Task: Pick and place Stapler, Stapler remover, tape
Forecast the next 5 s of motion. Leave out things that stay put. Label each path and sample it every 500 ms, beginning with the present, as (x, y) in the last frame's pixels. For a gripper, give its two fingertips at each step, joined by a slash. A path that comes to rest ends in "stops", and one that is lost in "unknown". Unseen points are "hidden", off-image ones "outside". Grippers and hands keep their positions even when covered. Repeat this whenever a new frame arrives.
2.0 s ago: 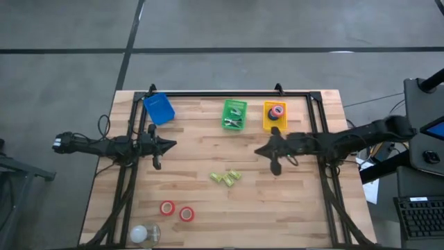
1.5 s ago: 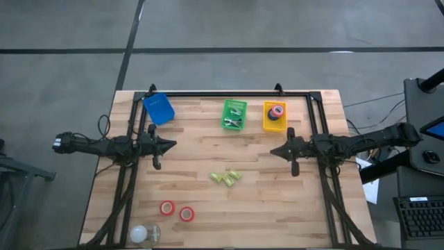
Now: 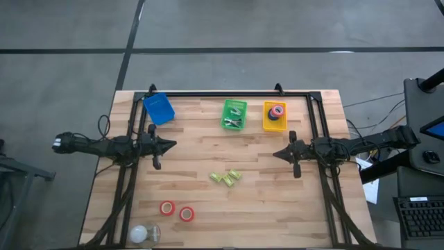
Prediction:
robot's left gripper: (176, 143)/(176, 143) (172, 135)/(172, 135) (180, 137)/(181, 138) (201, 151)/(203, 160) (210, 159)/(211, 168) (210, 160)/(211, 170) (209, 150)/(211, 161) (201, 150)/(202, 161) (200, 146)/(202, 157) (200, 145)/(202, 155) (204, 156)/(206, 166)

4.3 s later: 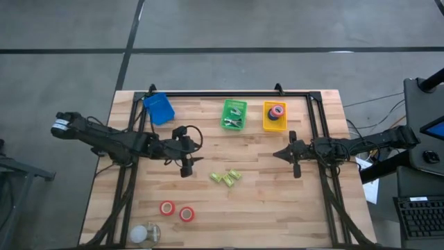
robot's left gripper: (200, 145)/(202, 155) (200, 153)/(202, 163) (210, 162)/(211, 172) (215, 162)/(215, 172) (203, 179)/(202, 188) (203, 176)/(203, 186) (213, 164)/(212, 173) (218, 172)/(216, 181) (219, 173)/(218, 177) (212, 166)/(212, 170) (198, 155)/(199, 160)

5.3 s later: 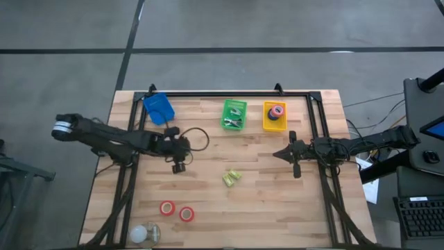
robot's left gripper: (188, 147)/(189, 153) (173, 134)/(175, 139) (166, 121)/(169, 125) (154, 114)/(158, 116) (156, 117)/(161, 119) (158, 117)/(163, 119) (157, 108)/(162, 110) (157, 107)/(164, 110) (163, 113)/(170, 116) (162, 109)/(169, 112) (175, 106)/(181, 111)

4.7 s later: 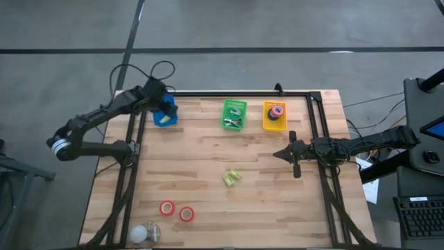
robot's left gripper: (163, 102)/(170, 106) (190, 117)/(194, 123) (217, 157)/(218, 166) (231, 173)/(229, 182) (232, 176)/(229, 186) (231, 176)/(228, 184) (228, 177)/(227, 182) (212, 151)/(212, 156) (184, 121)/(186, 126) (161, 109)/(166, 112) (161, 107)/(166, 109)

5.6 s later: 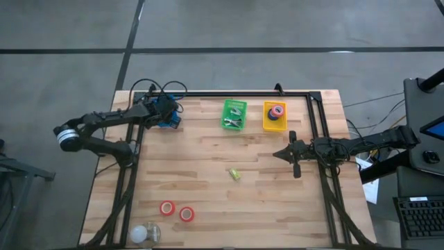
robot's left gripper: (164, 111)/(168, 113) (164, 112)/(169, 114) (164, 104)/(173, 109) (194, 110)/(200, 118) (220, 145)/(220, 156) (231, 157)/(229, 168) (237, 167)/(233, 176) (239, 168)/(235, 177) (237, 170)/(235, 174) (223, 157)/(222, 161) (184, 119)/(186, 123)

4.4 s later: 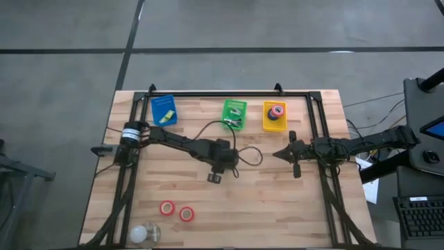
robot's left gripper: (226, 162)/(225, 167) (194, 125)/(195, 130) (166, 108)/(170, 110) (167, 109)/(172, 112) (172, 105)/(181, 110) (189, 152)/(191, 163) (189, 190)/(190, 202) (189, 202)/(189, 213) (189, 204)/(188, 213) (190, 208)/(190, 211) (198, 201)/(198, 203)

